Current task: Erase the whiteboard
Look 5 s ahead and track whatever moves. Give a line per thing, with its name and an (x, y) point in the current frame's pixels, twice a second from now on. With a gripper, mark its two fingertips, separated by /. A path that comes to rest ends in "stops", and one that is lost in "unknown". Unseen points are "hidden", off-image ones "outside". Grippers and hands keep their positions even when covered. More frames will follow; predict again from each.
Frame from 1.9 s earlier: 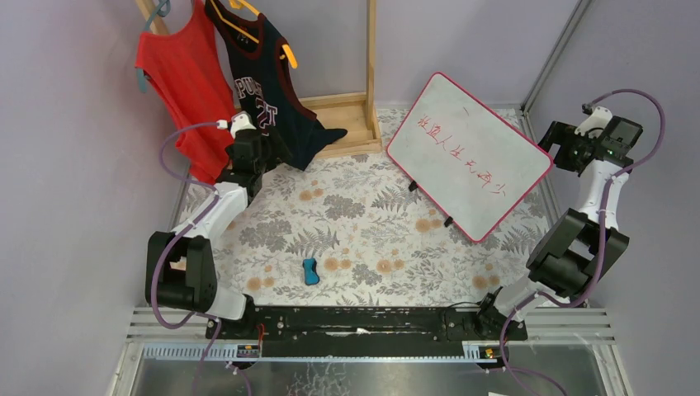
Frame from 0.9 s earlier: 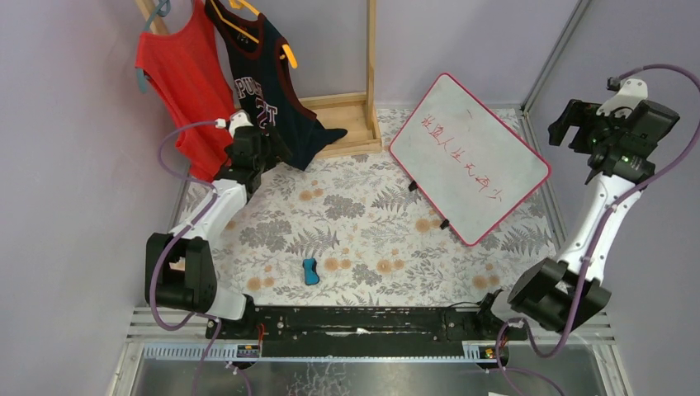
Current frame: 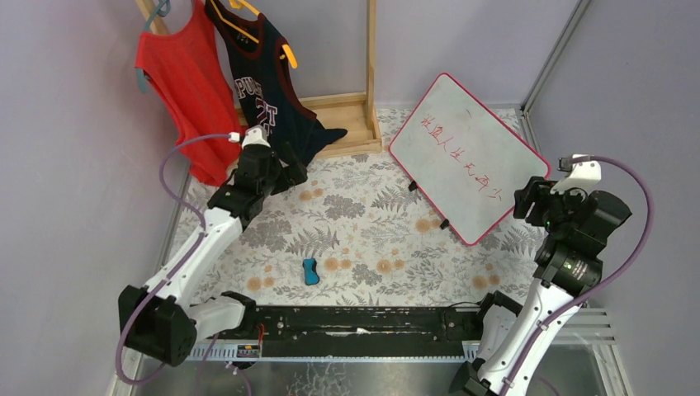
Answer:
blue eraser: (311, 271) (311, 271) (311, 271) (311, 271) (311, 271) (311, 271) (311, 271) (311, 271) (332, 247) (360, 205) (359, 188)
robot's left gripper: (277, 179)/(304, 169) (304, 225)/(328, 222) (305, 265)/(324, 260) (289, 273)/(310, 268) (298, 271)/(318, 267) (300, 272)/(319, 269) (303, 273)/(315, 271) (311, 272)/(311, 272) (334, 245)/(335, 245) (355, 207)/(356, 207) (358, 191)/(359, 191)
robot's right gripper: (516, 191)/(541, 194) (505, 204)/(530, 208) (505, 203)/(531, 208) (505, 203)/(532, 207) (505, 203)/(531, 207) (505, 203)/(531, 207) (505, 203)/(532, 207) (505, 203)/(532, 207) (502, 202)/(528, 207) (520, 177)/(549, 179) (534, 153)/(567, 151)

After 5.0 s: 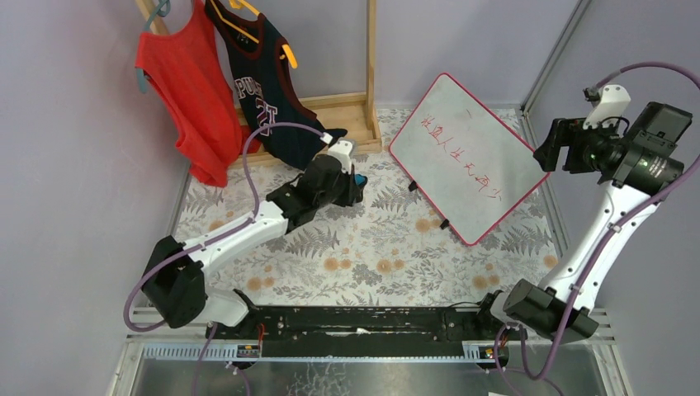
blue eraser: (359, 188) (369, 187) (369, 189) (370, 191) (368, 185) (368, 183) (368, 184) (372, 188) (380, 182) (395, 166) (420, 153)
robot's left gripper: (358, 190)/(359, 190) (366, 188)/(367, 188) (367, 190)/(368, 190) (368, 192)/(369, 193) (367, 183)/(368, 184) (367, 184)/(368, 184) (366, 185)/(367, 186) (371, 188)/(372, 188) (379, 182)/(380, 182) (395, 165)/(396, 165) (417, 149)/(418, 150)
robot's right gripper: (534, 153)/(567, 152) (581, 173)/(607, 179) (573, 177)/(594, 182) (545, 184)/(560, 186) (534, 179)/(548, 179) (530, 172)/(541, 173) (523, 166)/(533, 167) (524, 167)/(531, 168) (525, 168)/(526, 169) stops

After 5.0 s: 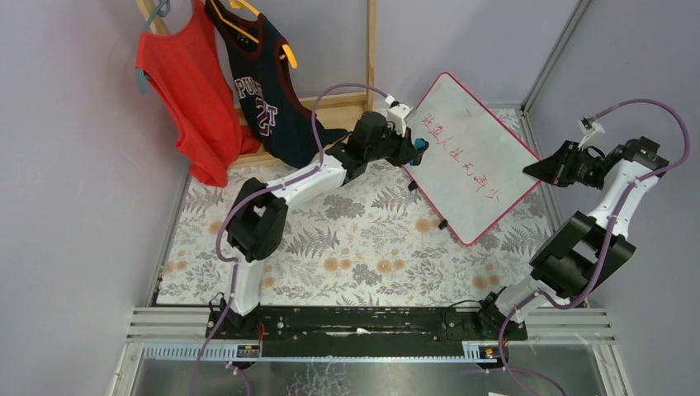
blue eraser: (418, 151) (457, 184) (488, 196) (501, 193) (499, 189) (470, 165) (488, 182) (499, 198) (489, 195) (472, 183) (473, 186)
robot's left gripper: (416, 149)/(416, 150) (458, 179)/(459, 180) (481, 200)/(482, 201) (499, 189)/(500, 190) (493, 184)/(494, 185) (465, 162)/(466, 162) (484, 182)/(485, 183) (497, 201)/(498, 202) (487, 195)/(487, 195) (461, 176)/(461, 177) (468, 185)/(469, 186)

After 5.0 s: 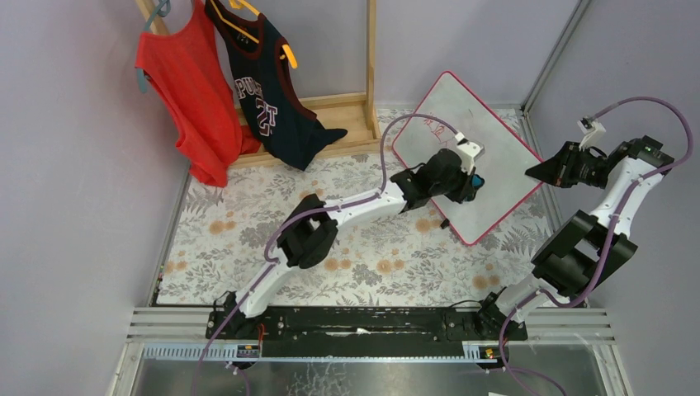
blue eraser: (474, 187) (489, 200) (452, 155) (455, 151) (466, 168) (469, 173) (467, 170) (444, 151) (450, 160) (474, 188) (470, 182)
robot's left gripper: (470, 187)/(471, 188) (481, 197)/(482, 198) (448, 153)/(449, 153) (442, 143)/(443, 143) (462, 166)/(463, 167) (466, 172)/(466, 173) (460, 165)/(461, 166) (438, 146)/(439, 147) (446, 157)/(446, 158) (473, 190)/(474, 191) (464, 177)/(465, 178)

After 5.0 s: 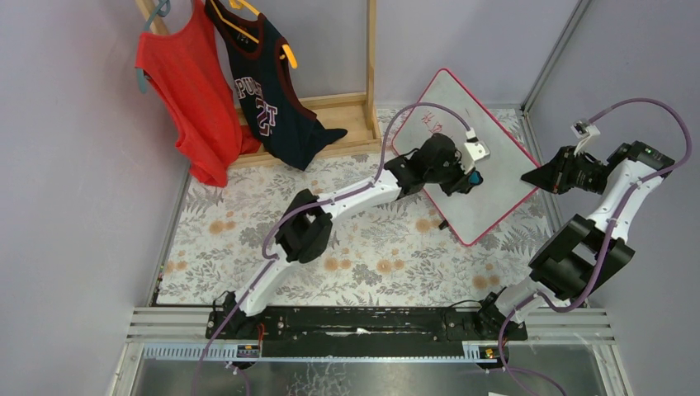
blue eraser: (470, 182) (440, 148) (436, 139) (449, 148) (447, 145) (424, 127) (429, 134) (440, 144) (435, 135) (413, 122) (416, 121)
robot's left gripper: (464, 176)/(464, 177) (429, 139)/(429, 140) (431, 136)/(432, 137) (449, 150)/(450, 151) (445, 145)/(446, 146) (413, 121)/(414, 122) (415, 121)/(416, 122) (442, 148)/(443, 149) (434, 137)/(435, 138) (405, 118)/(406, 119) (408, 119)/(409, 120)

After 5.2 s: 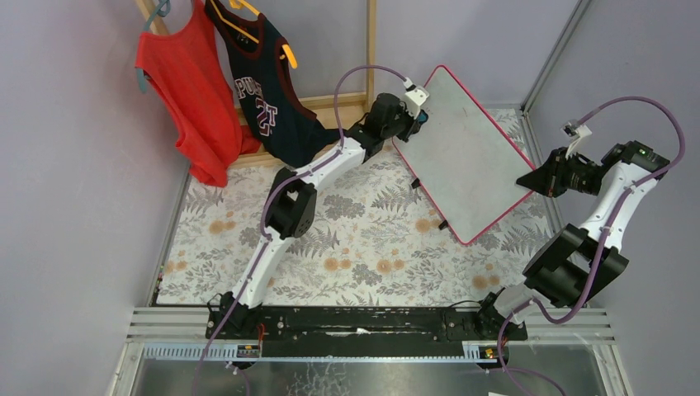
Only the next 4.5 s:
blue eraser: (418, 121) (423, 106) (418, 118) (416, 113) (412, 112) (410, 114) (423, 115) (429, 111) (407, 108) (416, 111)
robot's left gripper: (414, 119)/(415, 120) (420, 98)/(421, 99) (414, 114)/(415, 115) (409, 106)/(410, 106) (403, 108)/(404, 109) (402, 110)/(403, 111) (422, 115)/(423, 115) (423, 107)/(424, 107) (395, 99)/(396, 99) (412, 119)/(413, 120)

